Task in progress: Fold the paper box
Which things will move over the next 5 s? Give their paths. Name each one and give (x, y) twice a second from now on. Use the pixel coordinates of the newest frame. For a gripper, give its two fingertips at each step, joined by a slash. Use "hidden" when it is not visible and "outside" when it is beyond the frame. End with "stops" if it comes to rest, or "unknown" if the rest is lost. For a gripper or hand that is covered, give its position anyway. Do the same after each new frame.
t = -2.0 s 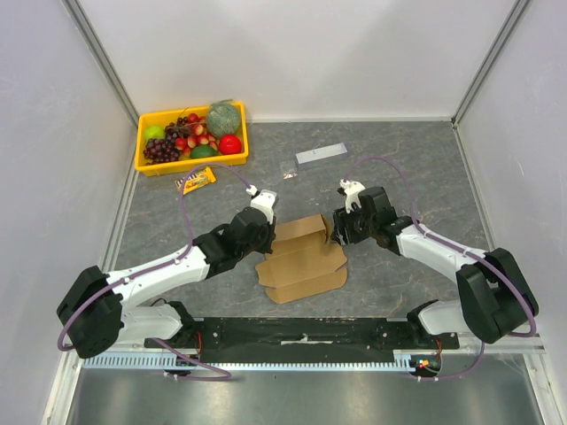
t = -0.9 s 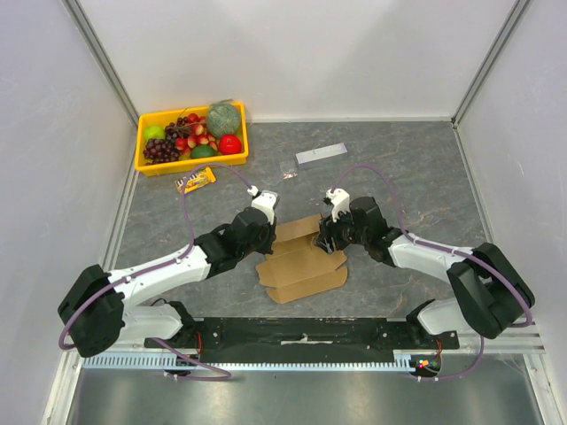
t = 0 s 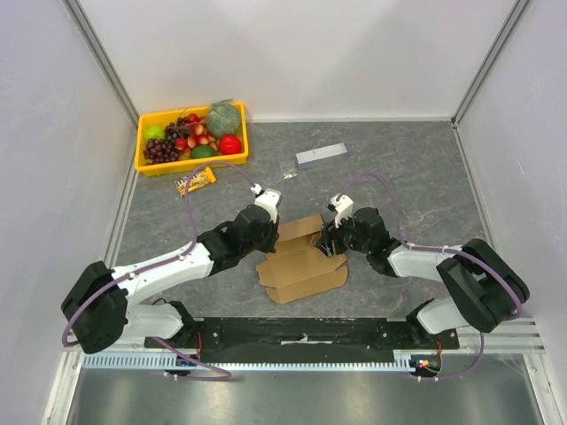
brown cardboard box: (301, 259) (299, 259) (297, 259) (296, 258) (294, 258) (293, 257) (293, 256) (293, 255) (293, 256) (289, 255) (293, 257)
robot's right gripper: (314, 243)/(325, 234) (310, 243)/(321, 234) (309, 242)/(318, 234) (306, 243)/(316, 234) (302, 240)/(314, 231) (302, 237)/(311, 230) (299, 235)/(309, 227) (296, 229)/(306, 221) (297, 227)/(303, 222) (296, 225)/(299, 223) (298, 224)/(299, 223)

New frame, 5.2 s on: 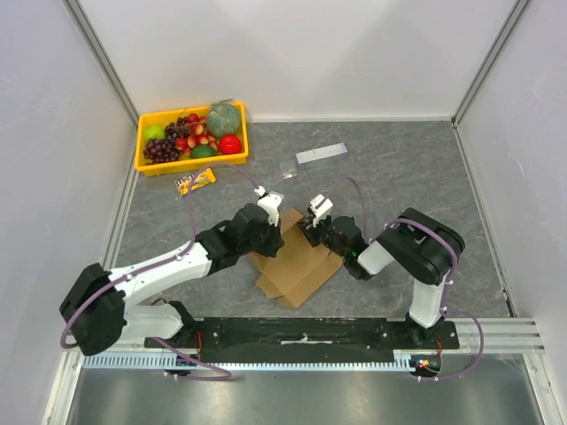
brown cardboard box: (295, 258) (296, 257) (297, 257) (297, 257) (297, 257) (297, 257) (297, 257) (297, 257) (296, 256) (299, 250) (315, 235)
robot's left gripper: (282, 242)/(282, 242) (287, 235)/(287, 235) (281, 233)/(281, 233) (274, 230)/(277, 232) (271, 228)/(277, 230) (272, 229)/(278, 231) (271, 230)/(278, 232) (270, 231)/(277, 234) (269, 233)/(276, 236) (266, 230)/(273, 233) (266, 203)/(274, 206)
robot's right gripper: (298, 223)/(299, 223) (302, 221)/(302, 221) (297, 228)/(308, 218) (306, 229)/(317, 219) (338, 234)/(352, 236) (347, 271)/(359, 280) (329, 276)/(340, 286) (316, 280)/(323, 291) (315, 274)/(319, 280) (316, 273)/(316, 273) (332, 252)/(332, 252)

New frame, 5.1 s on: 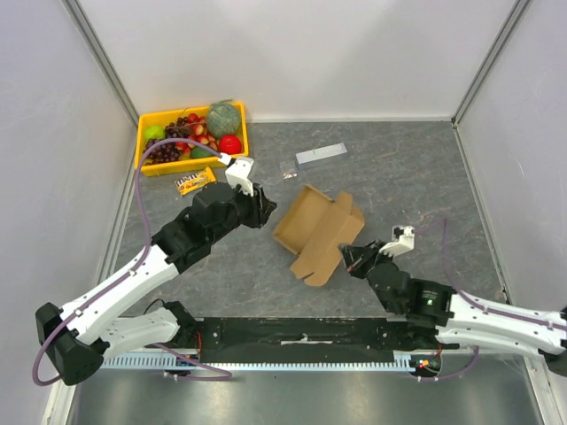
brown cardboard box: (318, 233) (323, 231) (332, 242) (338, 243) (337, 243) (336, 243) (336, 243) (329, 247) (319, 251) stops
small clear plastic bag: (289, 169) (289, 169) (289, 169) hidden hidden (288, 169) (281, 176) hidden hidden (301, 232) (304, 250)
robot's left gripper: (267, 200)/(275, 203) (266, 187)/(274, 189) (273, 170)/(296, 173) (277, 174)/(301, 176) (275, 173)/(298, 175) (281, 171)/(295, 171) (282, 175)/(288, 175) (264, 181)/(270, 181) (275, 220)/(282, 221) (298, 237)/(305, 239) (295, 243)/(311, 247)
robot's right gripper: (341, 246)/(341, 246) (347, 233)/(347, 233) (357, 234)/(357, 234) (360, 231)/(360, 231) (358, 232)/(358, 232) (359, 231)/(359, 231) (358, 231)/(358, 231) (348, 234)/(348, 234) (335, 235)/(335, 235) stops

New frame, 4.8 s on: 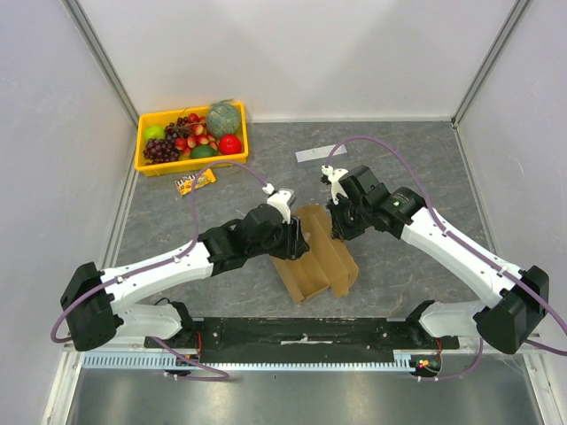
brown cardboard box: (314, 253) (319, 251) (328, 243) (324, 251) (324, 252) (323, 253) (323, 253) (322, 250) (317, 247) (313, 244) (313, 243)
small clear plastic bag: (305, 241) (304, 267) (322, 261) (322, 270) (322, 271) (322, 272) (322, 272) (319, 272) (317, 269) stops
robot's left gripper: (297, 244)/(308, 247) (288, 235)/(305, 239) (268, 222)/(290, 238) (266, 216)/(285, 234) (281, 217)/(296, 236) (287, 224)/(294, 233) (288, 224)/(291, 227) (289, 226)/(289, 226) (284, 225)/(284, 225) stops
robot's right gripper: (333, 235)/(333, 235) (336, 230)/(336, 230) (336, 216)/(336, 216) (327, 225)/(327, 225) (325, 227)/(325, 227) (325, 227)/(325, 227) (325, 227)/(325, 227) (325, 220)/(333, 211) (359, 223)/(382, 216) (350, 241)/(370, 236) (345, 241)/(361, 238)

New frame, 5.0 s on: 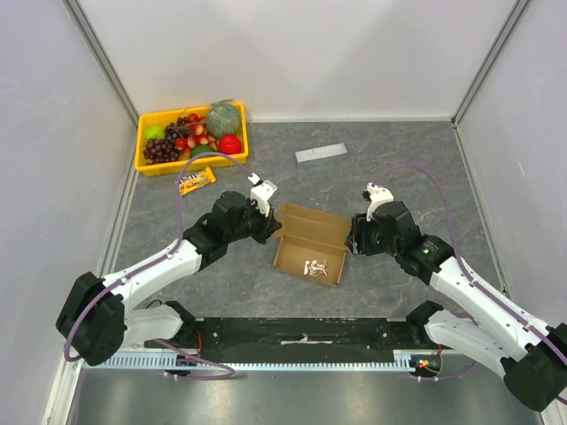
brown cardboard box: (313, 243) (314, 244) (313, 239) (311, 232) (308, 225) (309, 227) (309, 233) (310, 238) (312, 243) (313, 247) (314, 252)
small clear plastic bag: (315, 267) (317, 271) (315, 266) (313, 259) (313, 250) (317, 250) (319, 254) hidden hidden hidden hidden
robot's left gripper: (281, 224)/(281, 224) (280, 226)/(280, 226) (280, 226)/(280, 226) (282, 216)/(282, 216) (279, 209)/(279, 209) (278, 217)/(278, 217) (280, 221)/(280, 221) (281, 230)/(281, 230) (283, 236)/(283, 236) (284, 238)/(284, 238) (286, 241)/(286, 241)
robot's right gripper: (346, 241)/(359, 238) (348, 241)/(352, 240) (348, 237)/(348, 237) (345, 230)/(345, 230) (340, 217)/(340, 217) (340, 218)/(340, 218) (340, 224)/(340, 224) (341, 233)/(341, 233) (332, 232)/(344, 231) (335, 236)/(352, 233) (317, 216)/(332, 211)

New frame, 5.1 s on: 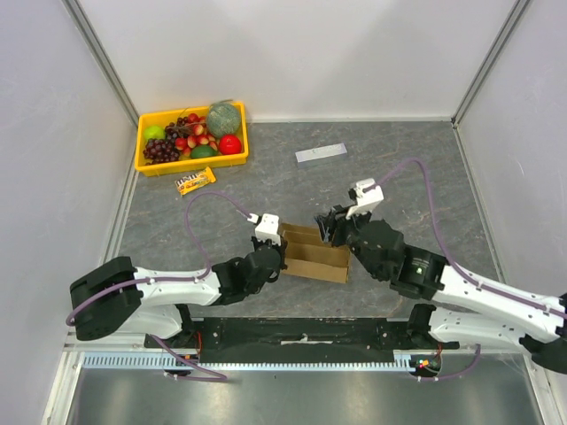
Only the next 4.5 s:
brown cardboard box: (315, 253) (315, 258) (313, 277) (312, 278) (311, 279) (309, 282) (308, 285) stops
robot's left gripper: (286, 241)/(286, 241) (286, 245)/(286, 245) (284, 251)/(287, 252) (277, 259)/(288, 263) (284, 284)/(286, 285) (292, 310)/(292, 310) (288, 289)/(288, 289) (285, 251)/(285, 251) (311, 280)/(311, 280) (309, 289)/(309, 289)
robot's right gripper: (316, 213)/(330, 209) (319, 223)/(326, 222) (312, 240)/(318, 239) (314, 243)/(320, 241) (305, 250)/(308, 248) (297, 270)/(300, 268) (303, 274)/(306, 272) (332, 253)/(336, 252) (360, 279)/(362, 279) (359, 284)/(360, 283)

